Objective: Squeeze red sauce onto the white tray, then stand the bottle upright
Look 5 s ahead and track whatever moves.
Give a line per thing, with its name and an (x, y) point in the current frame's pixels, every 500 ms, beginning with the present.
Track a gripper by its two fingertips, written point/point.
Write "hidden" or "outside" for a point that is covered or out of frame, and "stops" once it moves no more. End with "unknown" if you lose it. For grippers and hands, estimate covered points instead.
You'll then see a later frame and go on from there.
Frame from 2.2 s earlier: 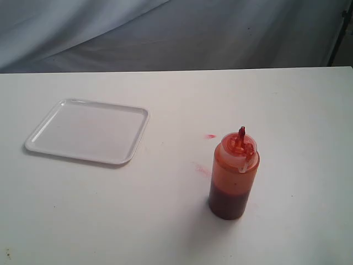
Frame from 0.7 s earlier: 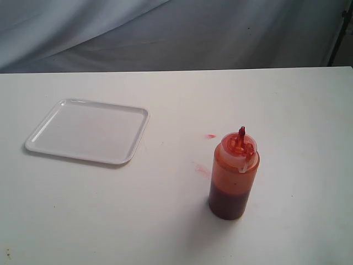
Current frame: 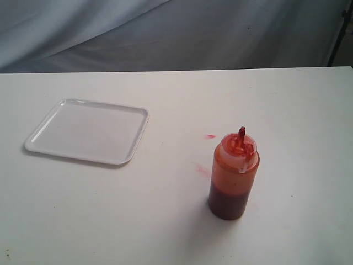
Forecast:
robot's left gripper: outside (8, 35)/(8, 35) (118, 138)/(122, 144) (117, 124)/(137, 154) (155, 121)/(177, 161) (174, 139)/(195, 178) (183, 154)/(199, 197) (186, 148)/(201, 192) (186, 154)/(200, 197) (184, 146)/(202, 185) (187, 154)/(203, 194)

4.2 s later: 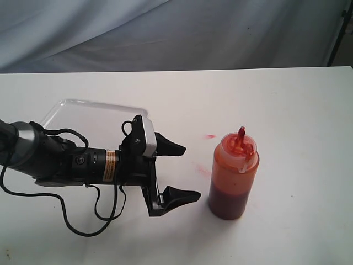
robot's left gripper: (186, 153)/(201, 197) (185, 149)/(202, 189) (196, 163)/(211, 208) (198, 166)/(212, 211) (198, 157)/(215, 200) (202, 161)/(214, 208) (202, 159)/(215, 206) (201, 163)/(214, 208) (216, 171)/(228, 219) (223, 165)/(238, 210) (224, 164)/(238, 209)

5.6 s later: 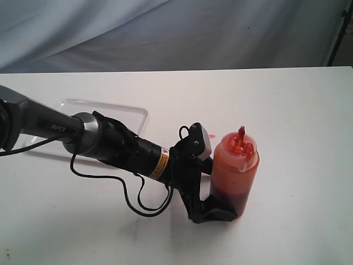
red sauce squeeze bottle: (234, 177) (247, 177) (254, 175) (253, 168) (251, 161) (238, 153) (238, 152) (242, 152) stops
robot's left gripper: (225, 174)/(237, 215) (243, 184)/(250, 226) (246, 183)/(252, 216) (238, 169)/(245, 201) (237, 167)/(244, 200) (227, 162)/(234, 192) (230, 162)/(236, 192) (234, 162)/(240, 192) (235, 163)/(240, 194) (234, 162)/(240, 194) (234, 154)/(241, 198)

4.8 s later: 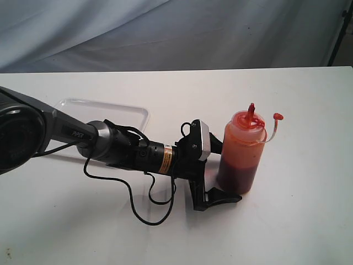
red sauce squeeze bottle: (242, 152) (242, 151) (242, 151) (242, 151) (242, 151) (244, 150) (245, 148) (233, 134) (206, 105) (185, 77) (148, 66)
robot's left gripper: (234, 154)/(241, 198) (234, 154)/(242, 199) (233, 149)/(247, 190) (236, 149)/(252, 189) (246, 146)/(262, 185) (246, 147)/(262, 186) (246, 147)/(262, 186) (248, 153)/(258, 179) (212, 123)/(216, 148) (189, 100)/(196, 125) (114, 68)/(132, 87)

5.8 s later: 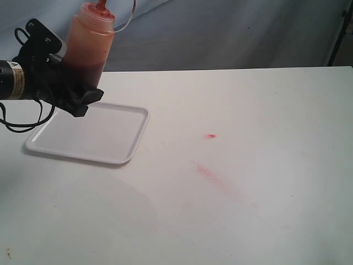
red sauce squeeze bottle: (87, 49) (87, 49) (86, 54) (67, 51) (54, 64) (51, 77) (51, 83) (45, 92) (43, 98) (45, 101) (44, 103)
robot's left gripper: (80, 74)/(101, 93) (80, 74)/(101, 94) (73, 75)/(93, 98) (40, 66)/(63, 90) (12, 66)/(31, 96) (12, 63)/(19, 97) (18, 64)/(21, 98) (11, 66)/(10, 99) outside (15, 64)/(1, 94) (17, 65)/outside
robot's right gripper: outside outside outside outside (318, 183)/(318, 183) (225, 134)/(225, 134) (145, 68)/(145, 68) (115, 102)/(132, 77) (74, 122)/(92, 87) (68, 122)/(86, 90) (62, 115)/(83, 85)

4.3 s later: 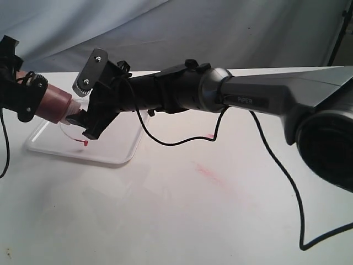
robot's left gripper: (13, 64)/outside (17, 64)/outside (17, 65)/outside (20, 65)/(2, 93) (20, 65)/(2, 93) (21, 66)/(2, 93) (30, 67)/(11, 94) stops
robot's right gripper: (69, 119)/(88, 87) (64, 118)/(83, 87) (62, 114)/(83, 85) (64, 113)/(93, 80) (68, 114)/(98, 82) (63, 120)/(90, 86) (50, 116)/(78, 83) (48, 124)/(73, 91) (43, 127)/(70, 97) (41, 122)/(68, 96) (42, 125)/(65, 98)

